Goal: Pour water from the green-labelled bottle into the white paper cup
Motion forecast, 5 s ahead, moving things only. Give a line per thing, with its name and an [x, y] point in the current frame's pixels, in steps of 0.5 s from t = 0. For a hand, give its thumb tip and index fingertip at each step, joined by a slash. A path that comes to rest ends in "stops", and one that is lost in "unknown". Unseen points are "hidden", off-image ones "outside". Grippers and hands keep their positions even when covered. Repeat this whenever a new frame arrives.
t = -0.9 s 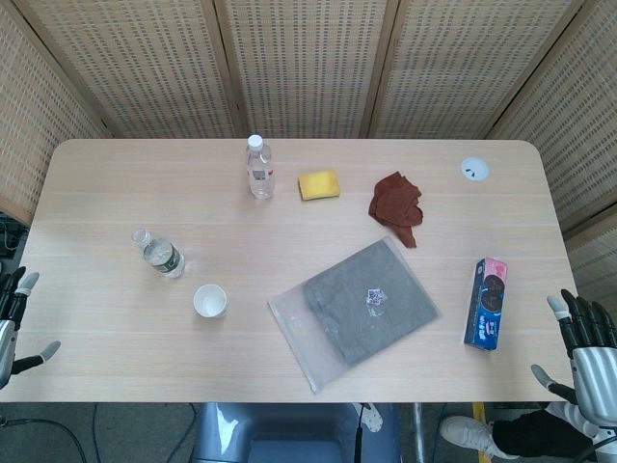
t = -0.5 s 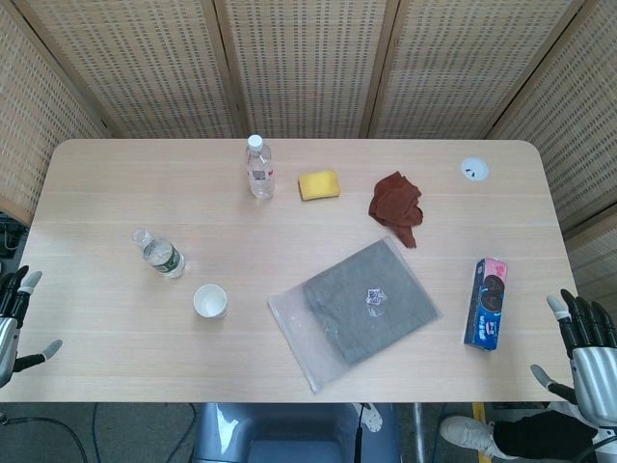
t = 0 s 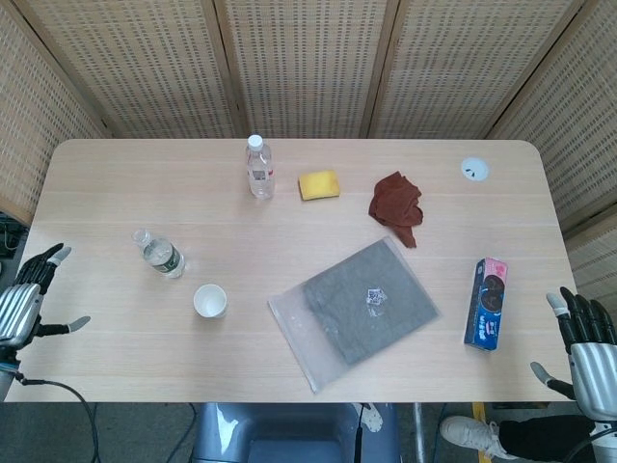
green-labelled clear bottle: [161, 255] [161, 255] [161, 255] [162, 256] [161, 254] [155, 247] [149, 247] [147, 263] [146, 276] stops
left robot hand: [89, 318]/[69, 249] [129, 286]/[111, 222] [159, 274]/[139, 217] [177, 272]/[159, 217] [177, 260]/[174, 231] [172, 251]/[171, 235] [166, 257]/[165, 235] [156, 277]/[159, 248] [153, 291]/[160, 260] [152, 294]/[163, 265] [155, 293]/[168, 265]
right robot hand: [532, 364]/[549, 294] [535, 359]/[553, 291] [537, 357]/[556, 287] [539, 355]/[557, 286] [538, 354]/[556, 285] [536, 355]/[553, 286] [534, 356]/[551, 287] [535, 357]/[553, 287] [536, 358]/[555, 289] stops

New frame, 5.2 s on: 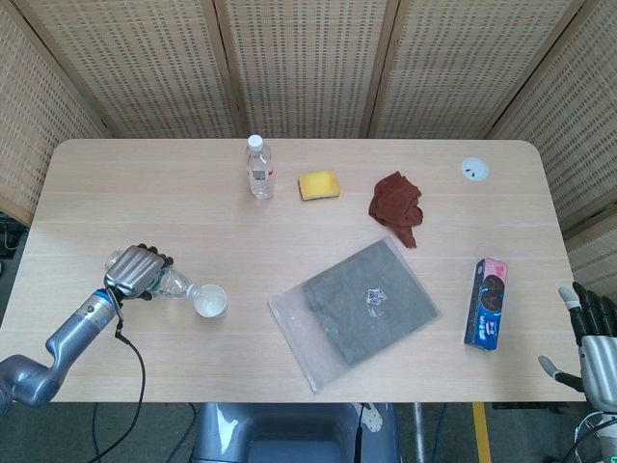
green-labelled clear bottle: [149, 276] [142, 273] [140, 272] [144, 273] [142, 261] [151, 249] [159, 250] [164, 256] [166, 263] [165, 268] [162, 266]
left robot hand: [157, 293]/[172, 266] [151, 290]/[166, 262] [148, 289]/[163, 261] [152, 289]/[162, 258] [153, 275]/[154, 244] [169, 256]/[167, 238] [178, 252]/[176, 236] [181, 257]/[179, 237] [182, 266]/[174, 236] [180, 274]/[155, 226] [160, 279]/[134, 225]
right robot hand: [540, 357]/[561, 287] [539, 357]/[559, 287] [539, 357]/[559, 287] [540, 357]/[560, 288] [537, 358]/[555, 289] [534, 359]/[552, 289] [534, 358]/[550, 289] [532, 358]/[548, 289] stops

